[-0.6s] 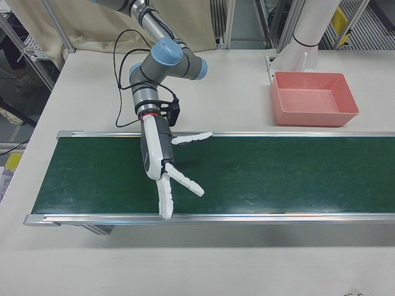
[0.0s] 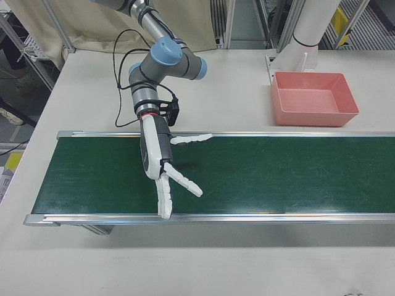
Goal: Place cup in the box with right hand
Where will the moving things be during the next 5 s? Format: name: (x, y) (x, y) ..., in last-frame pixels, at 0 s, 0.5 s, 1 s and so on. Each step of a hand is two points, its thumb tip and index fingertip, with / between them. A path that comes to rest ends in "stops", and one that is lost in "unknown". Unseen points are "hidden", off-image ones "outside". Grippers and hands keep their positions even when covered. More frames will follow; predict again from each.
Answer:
blue plastic cup: hidden hidden hidden hidden hidden (321, 173) (291, 173) (243, 173) (209, 170) (206, 160) (221, 112)
white robot hand: (212, 135)/(201, 195) (212, 140)/(200, 196) (211, 144)/(199, 196) (212, 147)/(199, 198) (212, 149)/(200, 200) (213, 150)/(201, 203) (216, 151)/(205, 203) (220, 150)/(210, 203) (220, 148)/(217, 196) (212, 144)/(225, 172) (225, 96)/(246, 121)

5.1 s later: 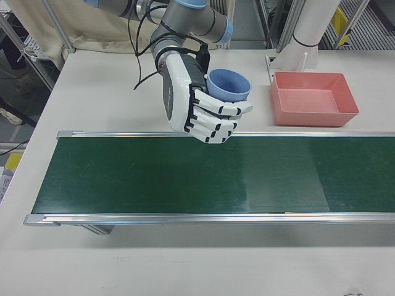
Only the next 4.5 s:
blue plastic cup: (226, 97) (260, 86) (294, 75) (328, 63) (319, 73) (310, 84) (300, 93) (292, 94) (292, 91) (291, 89)
white robot hand: (230, 80)/(252, 106) (263, 71)/(285, 91) (297, 61)/(317, 77) (331, 52)/(349, 62) (330, 45)/(353, 64) (328, 39)/(356, 67) (326, 34)/(359, 70) (330, 35)/(365, 75) (277, 62)/(290, 100) (224, 89)/(215, 126)

